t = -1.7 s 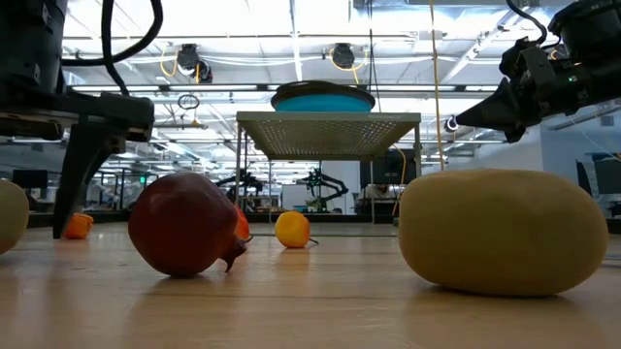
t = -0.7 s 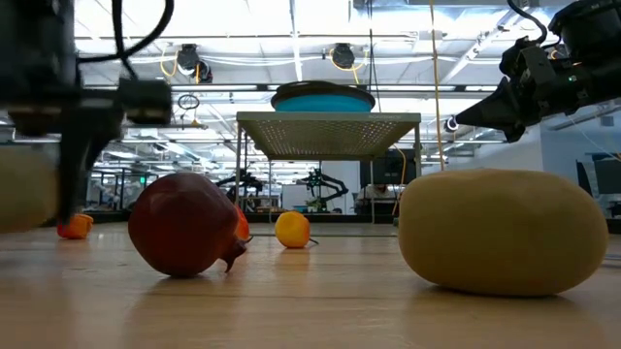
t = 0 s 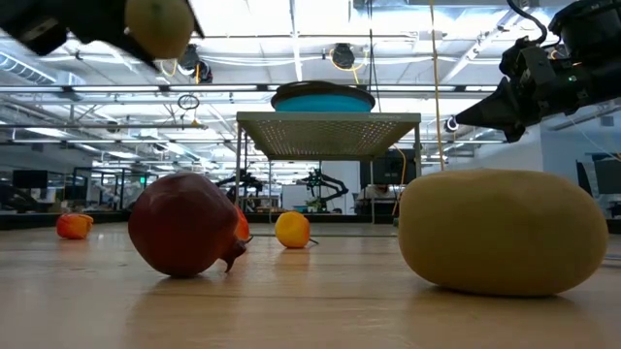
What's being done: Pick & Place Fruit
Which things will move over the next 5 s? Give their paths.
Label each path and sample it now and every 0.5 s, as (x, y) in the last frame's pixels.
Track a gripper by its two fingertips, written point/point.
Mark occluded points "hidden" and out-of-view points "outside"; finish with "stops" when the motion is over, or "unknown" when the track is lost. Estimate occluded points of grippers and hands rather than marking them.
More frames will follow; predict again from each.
robot's left gripper: (169, 63)/(207, 31) outside outside outside outside outside outside outside outside outside outside

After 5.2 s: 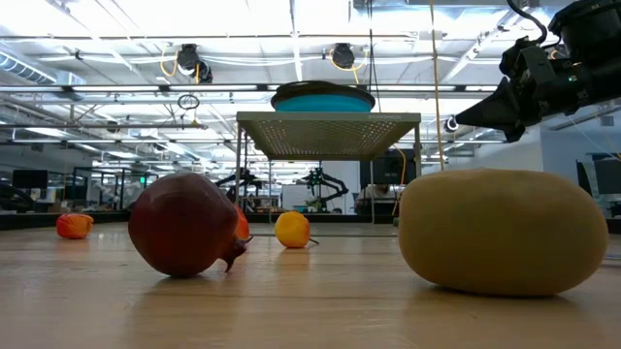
tan kiwi fruit: hidden hidden hidden hidden hidden hidden hidden (287, 5) (299, 12) (312, 29) (323, 62)
robot's left gripper: outside outside outside outside outside outside (290, 13)/outside (285, 11)/outside (296, 5)/outside (322, 32)/(334, 22) (332, 73)/(342, 64)

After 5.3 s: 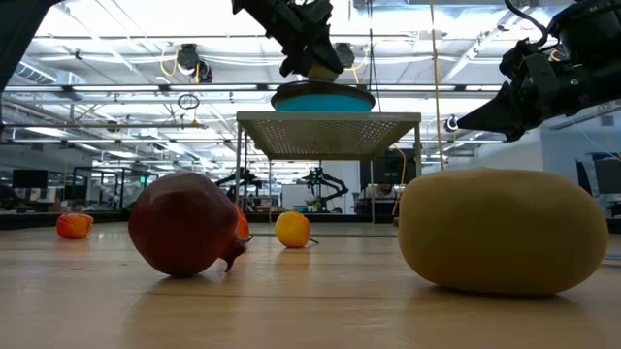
robot's left gripper: (334, 81)/(343, 71) (339, 79)/(347, 68) (348, 91)/(357, 82) (351, 98)/(360, 88) (351, 100)/(362, 86) (332, 65)/(349, 48) (312, 4)/outside outside outside outside outside

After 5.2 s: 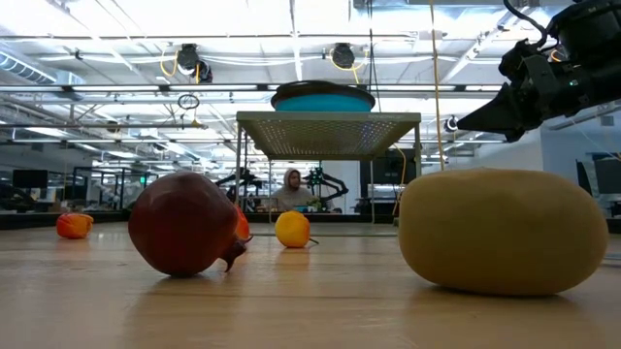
robot's left gripper: outside (212, 43)/(221, 30) (213, 70)/(226, 49) (212, 107)/(241, 51) (213, 139)/(212, 96) (201, 166)/(191, 135) (210, 165)/(192, 138) (194, 166)/(163, 125) (220, 162)/(198, 115) (197, 207)/(155, 176) (206, 244)/(173, 235)

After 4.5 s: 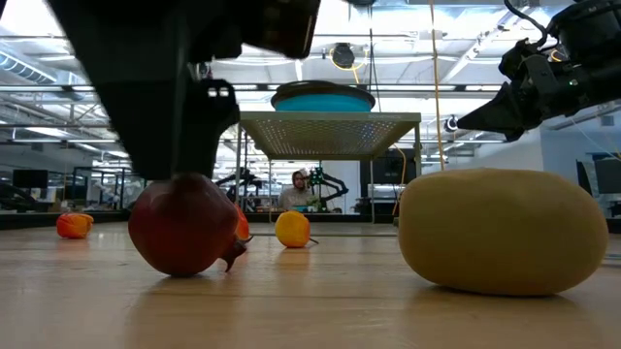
dark red pomegranate: (184, 225) (184, 225) (185, 225) (189, 213) (204, 138) (257, 0) hidden hidden hidden (319, 20) (315, 37)
robot's left gripper: (197, 207)/(155, 176) (206, 244)/(173, 235) (210, 253)/(185, 251) (203, 253)/(194, 251) (217, 156)/(221, 126) (270, 2)/outside outside outside outside (326, 33)/(339, 16) (322, 49)/(332, 40)

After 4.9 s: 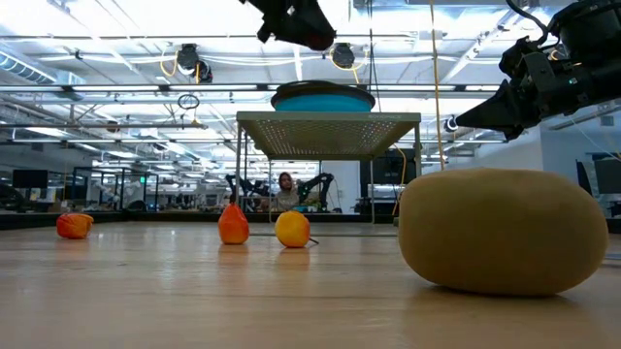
dark red pomegranate: (316, 34) (309, 51) hidden hidden hidden hidden hidden hidden hidden hidden hidden
robot's left gripper: (323, 45)/(334, 36) (314, 62)/(324, 53) (307, 84)/(317, 77) (307, 103)/(316, 98) (304, 108)/(313, 102) (299, 110)/(308, 105) (297, 110)/(310, 102) (297, 55)/(311, 41) (274, 35)/(287, 14) (275, 23)/outside outside

